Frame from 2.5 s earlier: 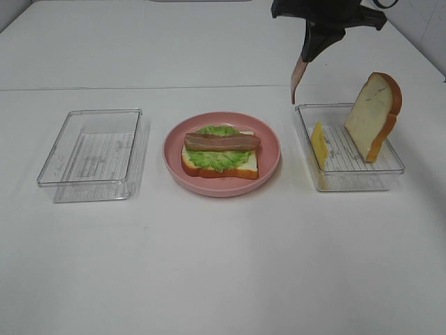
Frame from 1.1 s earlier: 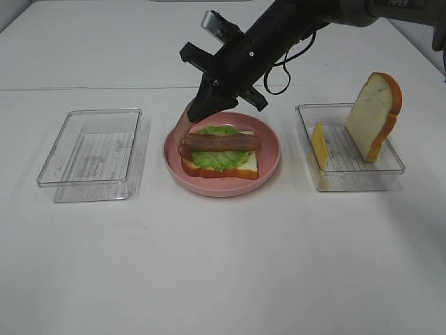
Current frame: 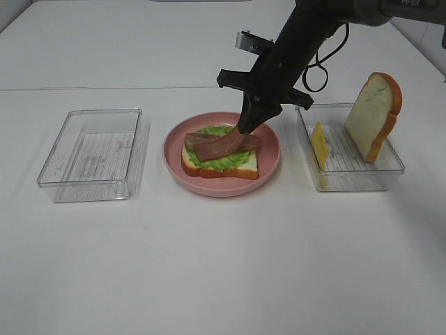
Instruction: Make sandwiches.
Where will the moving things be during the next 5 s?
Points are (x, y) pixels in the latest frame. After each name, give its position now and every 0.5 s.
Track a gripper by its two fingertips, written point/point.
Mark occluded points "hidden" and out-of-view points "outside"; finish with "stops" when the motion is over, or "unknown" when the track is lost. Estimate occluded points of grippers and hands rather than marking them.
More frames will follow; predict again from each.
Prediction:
yellow cheese slice: (319, 145) (319, 145) (319, 145) (319, 145) (319, 145) (319, 145) (319, 145) (319, 145) (319, 145) (263, 99) (199, 95)
black robot gripper: (240, 132)/(245, 133) (229, 108)/(267, 114) (253, 87)/(304, 92) (275, 86)/(329, 89) (280, 115)/(333, 119) (286, 145)/(336, 148) (297, 157)/(331, 156) (305, 157)/(325, 153) (313, 151)/(322, 147) (263, 95)/(268, 95) (199, 82)/(203, 86)

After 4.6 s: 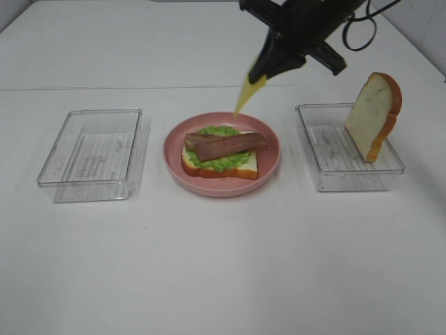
yellow cheese slice: (249, 87) (186, 97) (195, 127) (208, 135) (216, 141) (221, 146) stops
black robot gripper: (250, 82)/(254, 82) (187, 82)/(190, 87) (195, 118)/(199, 122) (209, 135)/(217, 137) (219, 141)/(236, 144) (220, 126)/(254, 138) (248, 66)/(295, 75) (317, 31)/(369, 37) (351, 49)/(402, 57) (352, 83)/(399, 89) (356, 104)/(395, 107)

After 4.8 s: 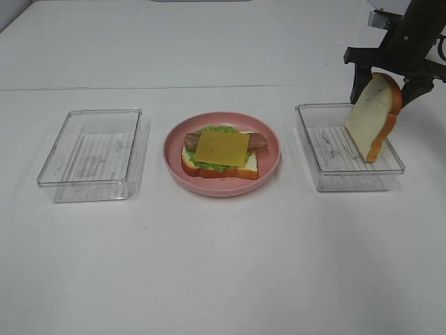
white bread slice: (374, 116) (373, 117) (373, 111) (362, 69) (299, 59) (239, 89) (216, 120) (215, 137) (219, 141) (223, 143) (223, 143)
black robot gripper: (353, 103)/(398, 109) (362, 105)/(392, 105) (370, 101)/(387, 96) (360, 55)/(378, 56) (302, 44)/(319, 54) (245, 74)/(260, 87) (220, 106)/(236, 115) (218, 124)/(237, 131) (236, 109)/(267, 120) (269, 89)/(318, 101) (353, 92)/(402, 96)

